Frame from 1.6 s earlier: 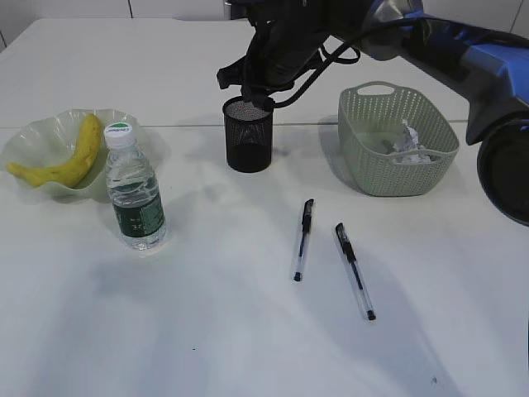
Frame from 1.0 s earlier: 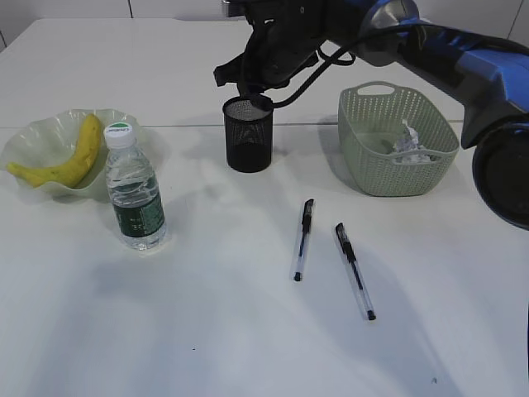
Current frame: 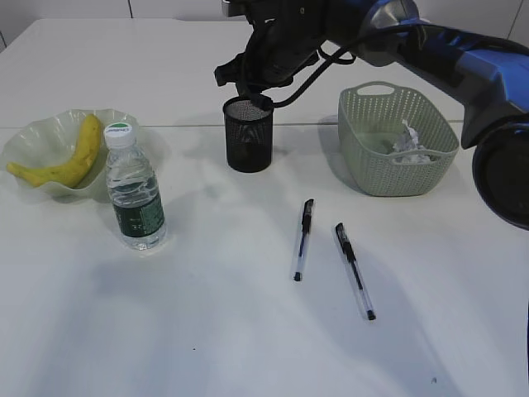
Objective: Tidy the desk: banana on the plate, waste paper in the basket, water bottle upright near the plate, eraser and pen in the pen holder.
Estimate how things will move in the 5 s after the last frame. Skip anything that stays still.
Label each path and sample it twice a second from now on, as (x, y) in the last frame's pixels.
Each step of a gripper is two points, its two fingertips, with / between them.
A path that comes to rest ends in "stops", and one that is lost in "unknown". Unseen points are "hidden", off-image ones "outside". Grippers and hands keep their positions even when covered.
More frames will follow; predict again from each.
robot's right gripper: (241, 91)/(256, 87) (247, 95)/(262, 91) (253, 76)/(270, 74) (250, 60)/(268, 60) (296, 129)/(314, 127) (349, 196)/(367, 189) (380, 265)/(399, 261) (360, 244)/(380, 244) (351, 226)/(372, 224) (335, 240)/(364, 237) (330, 242)/(358, 239)

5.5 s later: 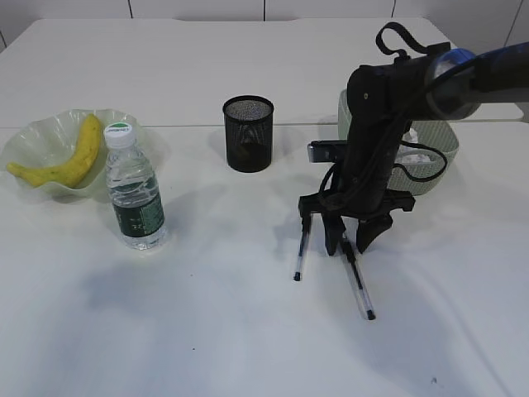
clear pen with black cap: (355, 270) (355, 264) (355, 257) (355, 250) (325, 182) (296, 119) (277, 86) (257, 53) (255, 63) (254, 72) (254, 72)
robot's right gripper: (330, 253)/(356, 250) (333, 254)/(353, 251) (341, 252)/(345, 252) (343, 235)/(346, 234) (323, 166)/(326, 166) (289, 95)/(292, 95) (266, 49)/(269, 49) (253, 27)/(256, 26) (250, 38)/(253, 38) (249, 55)/(251, 54) (247, 55)/(253, 54)

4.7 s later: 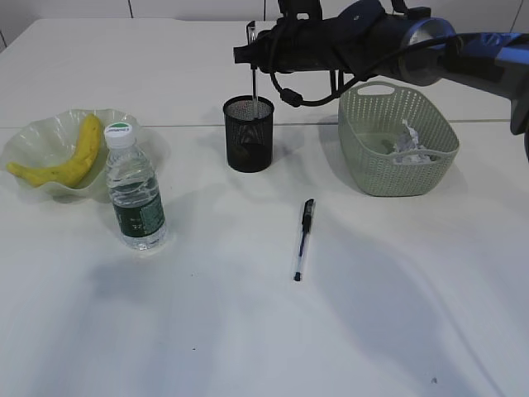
clear pen with black cap: (254, 72) (255, 72) (239, 122) (242, 120) stops
robot's right gripper: (248, 55)/(251, 54) (247, 55)/(253, 54) (245, 55)/(255, 54) (233, 40)/(243, 39) (249, 74)/(260, 73) (284, 82)/(297, 81) (297, 93)/(316, 94) (279, 113)/(300, 116) (295, 181)/(316, 182) (298, 185)/(319, 187) (298, 203)/(319, 206)

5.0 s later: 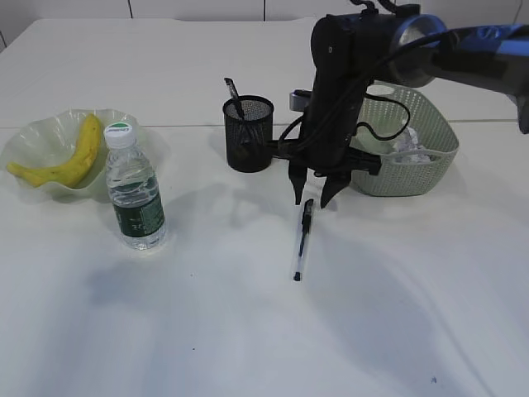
clear pen with black cap: (303, 239) (303, 239) (303, 239) (303, 239) (303, 239) (303, 239) (302, 235) (298, 217) (293, 200) (282, 150) (270, 95)
robot's right gripper: (298, 202)/(319, 204) (300, 212)/(320, 215) (303, 211)/(324, 213) (303, 211)/(324, 213) (303, 217)/(323, 219) (298, 225)/(318, 227) (297, 229)/(318, 231) (304, 230)/(308, 230) (291, 192)/(294, 192) (291, 130)/(295, 130) (275, 60)/(279, 60)

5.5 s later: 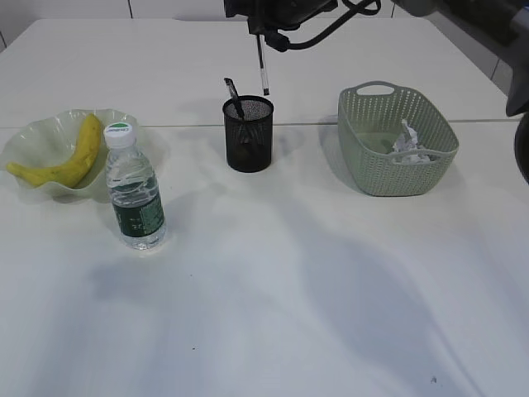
clear pen with black cap: (259, 42) (250, 29) (246, 39) (245, 55) (244, 56) (248, 69) (252, 82) (267, 83) (289, 75) (309, 40) (333, 57)
robot's right gripper: (253, 26)/(256, 26) (245, 14)/(248, 13) (241, 29)/(245, 28) (241, 44)/(243, 43) (239, 43)/(242, 43) (241, 62)/(244, 61) (244, 76)/(247, 75) (256, 76)/(259, 75) (279, 59)/(283, 58) (294, 13)/(298, 13) (322, 45)/(325, 44)

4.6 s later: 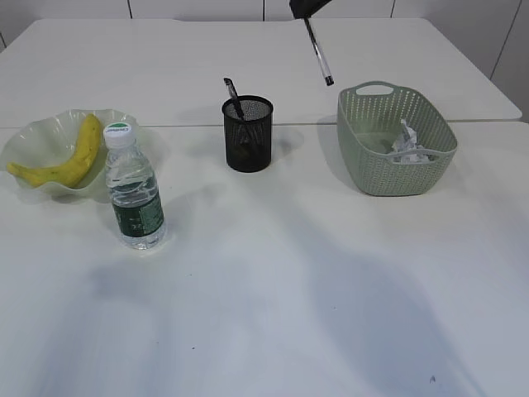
clear pen with black cap: (312, 36) (336, 59) (355, 114) (328, 85) (302, 57) (281, 50) (270, 48) (263, 55) (261, 70) (260, 72) (250, 113)
robot's right gripper: (299, 12)/(303, 11) (325, 45)/(329, 44) (341, 100)/(345, 99) (323, 93)/(326, 92) (296, 46)/(299, 45) (276, 38)/(280, 37) (267, 43)/(270, 42) (260, 46)/(263, 45) (258, 62)/(261, 61) (257, 63)/(261, 62) (252, 64)/(266, 61)

